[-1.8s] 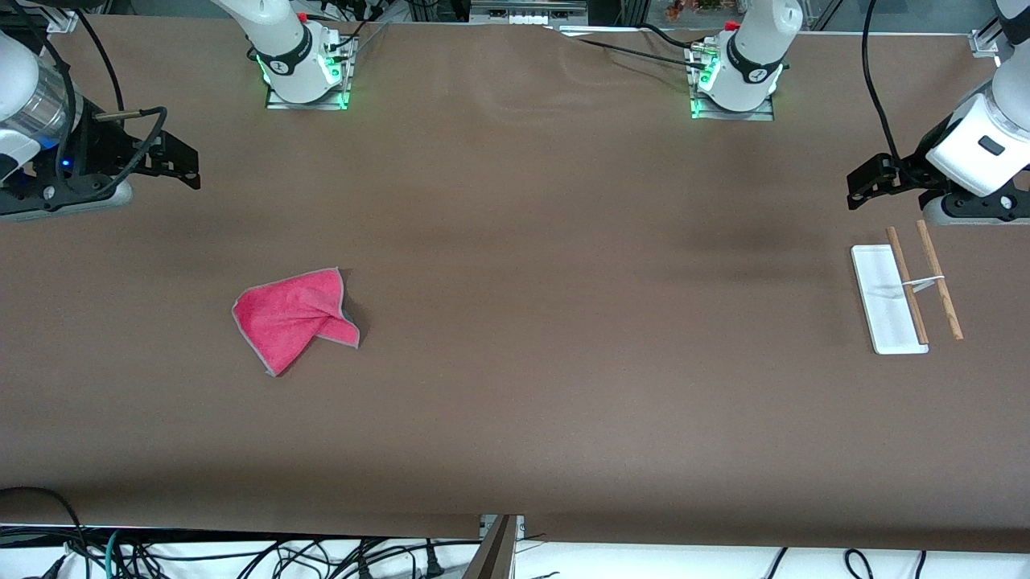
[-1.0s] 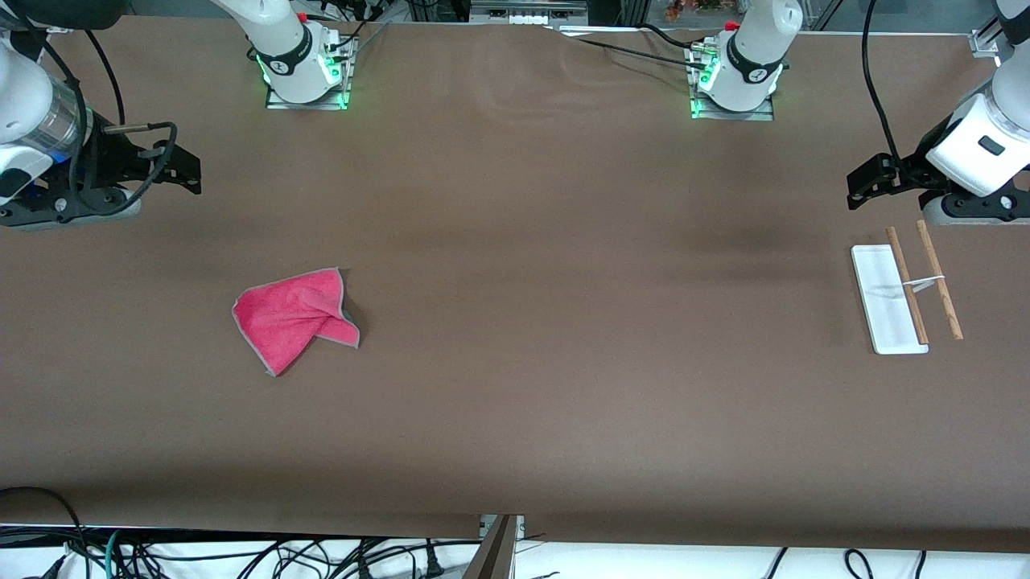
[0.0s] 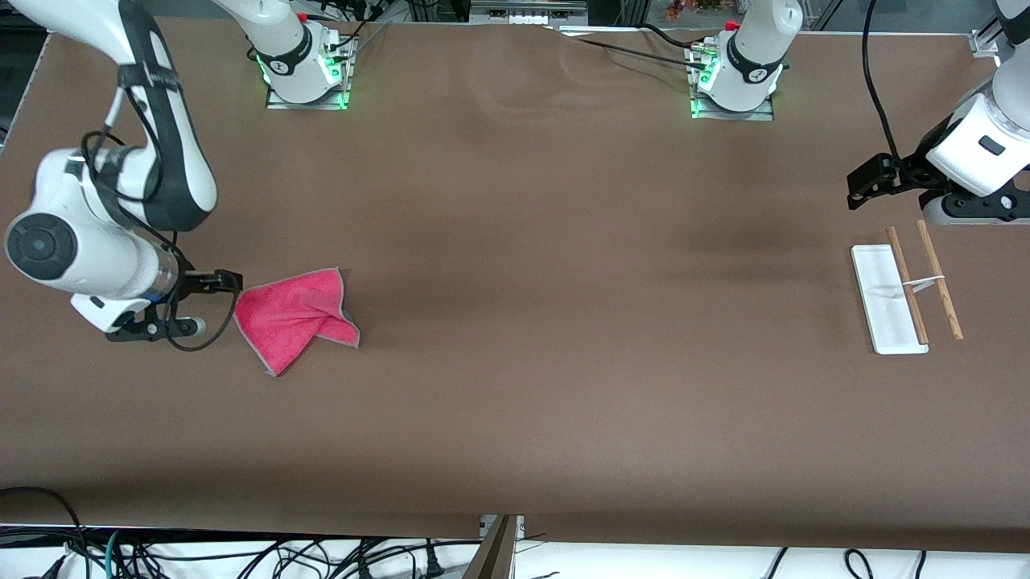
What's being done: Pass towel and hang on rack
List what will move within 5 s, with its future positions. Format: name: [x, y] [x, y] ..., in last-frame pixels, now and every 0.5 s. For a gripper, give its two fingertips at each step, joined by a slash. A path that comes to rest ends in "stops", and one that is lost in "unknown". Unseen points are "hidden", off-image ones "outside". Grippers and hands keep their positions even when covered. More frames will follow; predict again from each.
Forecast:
pink and gray towel: [294, 317] [294, 317] [294, 317] [295, 317] [297, 315] [296, 304] [347, 280] [451, 255] [506, 235] [558, 224] [600, 216]
robot's left gripper: [852, 203]/[917, 203] [852, 203]/[917, 203] [852, 203]/[917, 203] [852, 203]/[917, 203] [852, 203]/[917, 203] [852, 203]/[917, 203] [853, 208]/[912, 207] [820, 198]/[879, 203] [762, 185]/[815, 203] [717, 196]/[759, 228] [681, 204]/[710, 249]
robot's right gripper: [183, 292]/[234, 288] [201, 312]/[246, 310] [215, 313]/[252, 311] [236, 310]/[239, 310] [238, 309]/[239, 309] [242, 285]/[243, 284] [330, 241]/[331, 241] [437, 214]/[438, 214] [496, 200]/[496, 200] [568, 178]/[569, 179] [613, 162]/[614, 162]

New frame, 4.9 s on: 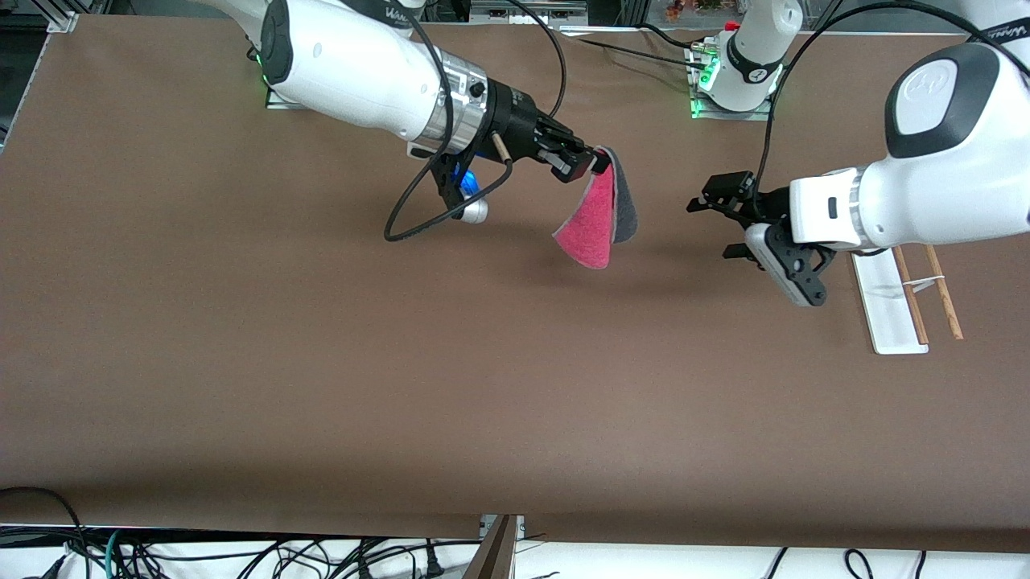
pink and gray towel: [599, 216] [603, 216] [607, 216] [606, 215] [609, 214] [612, 218] [616, 234] [661, 249] [725, 276] [825, 295] [903, 298]
robot's left gripper: [692, 206]/[725, 248] [660, 195]/[678, 245] [653, 185]/[656, 237] [631, 184]/[629, 235] [623, 204]/[623, 220] [624, 212]/[624, 213] [624, 212]/[624, 214] [656, 217]/[656, 219] [741, 236]/[741, 237] [847, 255]/[847, 256] [935, 266]/[936, 267]
robot's right gripper: [605, 164]/[606, 165] [624, 161]/[625, 162] [624, 163]/[625, 164] [624, 163]/[625, 164] [624, 163]/[625, 164] [624, 163]/[625, 164] [607, 160]/[624, 185] [524, 203]/[546, 248] [398, 215]/[431, 245] [258, 199]/[306, 204] [185, 206]/[246, 203]

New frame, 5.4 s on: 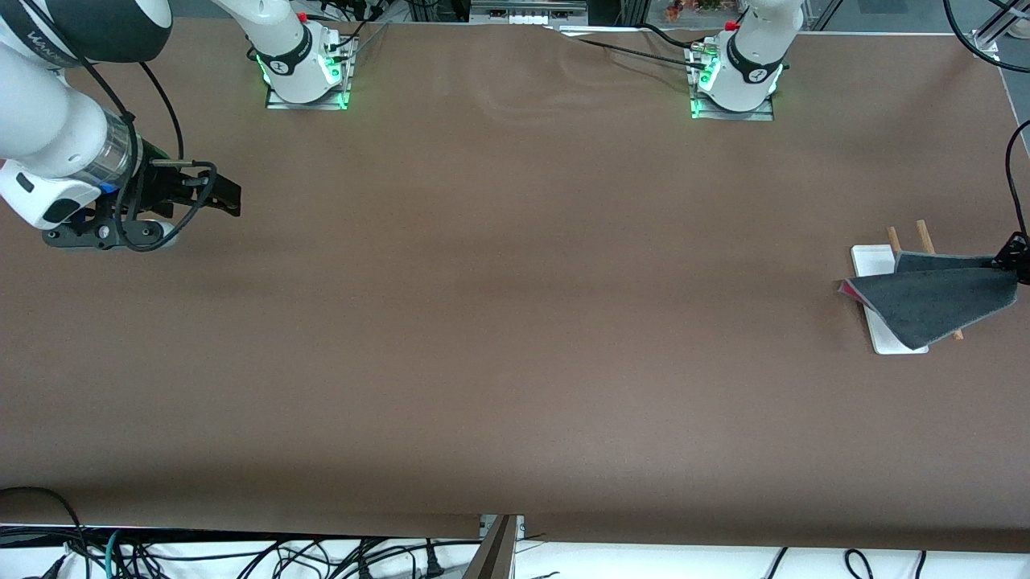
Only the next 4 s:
robot's left gripper: [983, 267]/[984, 268] [986, 275]/[988, 276] [982, 273]/[1004, 290] [1019, 279]/outside [999, 276]/outside [940, 265]/[997, 278] [854, 224]/[915, 226] [833, 207]/[895, 209] [836, 200]/[899, 201]

